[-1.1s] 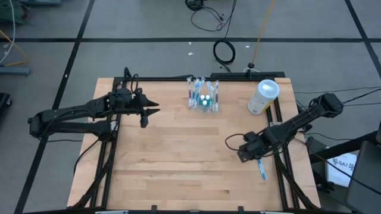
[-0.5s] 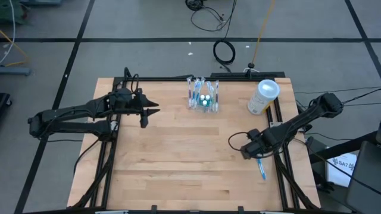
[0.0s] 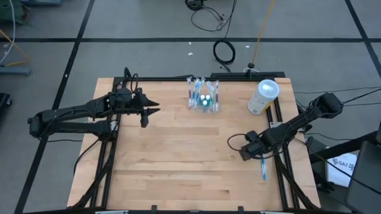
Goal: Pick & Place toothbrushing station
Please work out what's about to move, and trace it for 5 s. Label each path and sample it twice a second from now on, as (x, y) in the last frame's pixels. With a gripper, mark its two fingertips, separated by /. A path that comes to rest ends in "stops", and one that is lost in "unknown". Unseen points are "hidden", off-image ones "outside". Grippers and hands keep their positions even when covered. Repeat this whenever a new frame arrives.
blue wrapped toothbrush: (263, 164) (263, 164) (264, 164) (247, 161) (224, 130) (214, 100) (214, 94) stops
robot's left gripper: (159, 105)/(160, 109) (159, 105)/(160, 109) (159, 105)/(160, 109) (159, 105)/(160, 109) (159, 105)/(160, 109) (159, 104)/(160, 109) (159, 104)/(160, 109) (159, 105)/(160, 109) (159, 105)/(159, 110) (153, 105)/(154, 110) (134, 102)/(135, 107)
robot's right gripper: (250, 154)/(255, 152) (259, 151)/(264, 149) (261, 154)/(265, 152) (253, 152)/(254, 152) (216, 131)/(217, 131) (215, 92)/(215, 92) (215, 94)/(216, 94) (214, 98)/(215, 97) (214, 96)/(218, 93) (218, 103)/(221, 99) (230, 120)/(230, 116)

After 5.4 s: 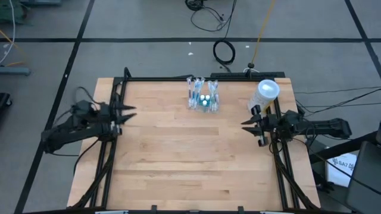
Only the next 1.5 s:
robot's left gripper: (136, 107)/(136, 112) (144, 111)/(145, 117) (148, 112)/(149, 117) (150, 112)/(151, 116)

